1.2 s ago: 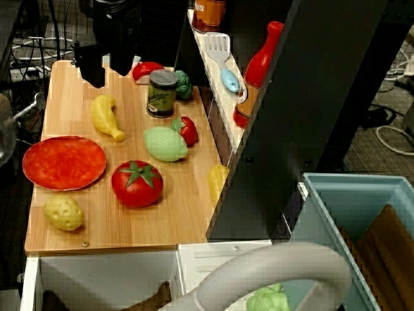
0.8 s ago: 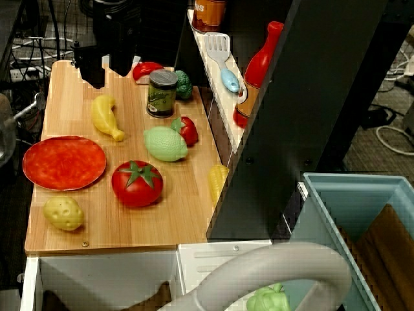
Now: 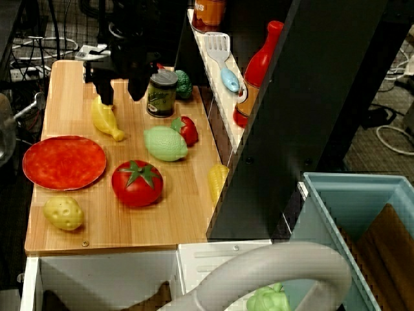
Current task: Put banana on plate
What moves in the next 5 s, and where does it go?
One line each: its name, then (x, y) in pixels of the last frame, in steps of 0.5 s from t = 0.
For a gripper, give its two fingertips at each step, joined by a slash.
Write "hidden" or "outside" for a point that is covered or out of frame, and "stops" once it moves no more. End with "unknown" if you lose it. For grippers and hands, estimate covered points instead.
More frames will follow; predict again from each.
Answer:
yellow toy banana: (105, 118) (105, 118) (105, 118) (105, 118) (105, 117) (111, 118) (121, 107) (127, 78) (96, 81) (64, 101) (45, 125)
black robot gripper: (107, 104)/(136, 100) (100, 88)/(129, 85) (100, 84)/(128, 80) (99, 98)/(126, 94) (95, 109)/(122, 105) (95, 118)/(123, 111) (100, 113)/(128, 105) (105, 85)/(135, 76) (73, 88)/(105, 81) (42, 109)/(77, 103) (21, 131)/(59, 126)

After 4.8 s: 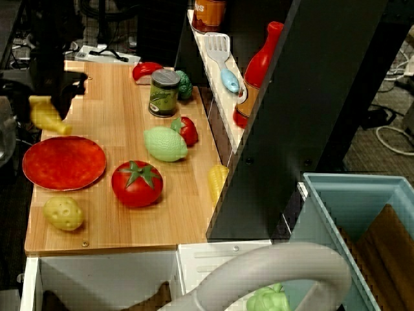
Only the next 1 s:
yellow toy banana: (47, 117) (43, 140) (49, 161)
black robot gripper: (24, 124)/(61, 119) (19, 143)/(59, 138) (18, 154)/(63, 151)

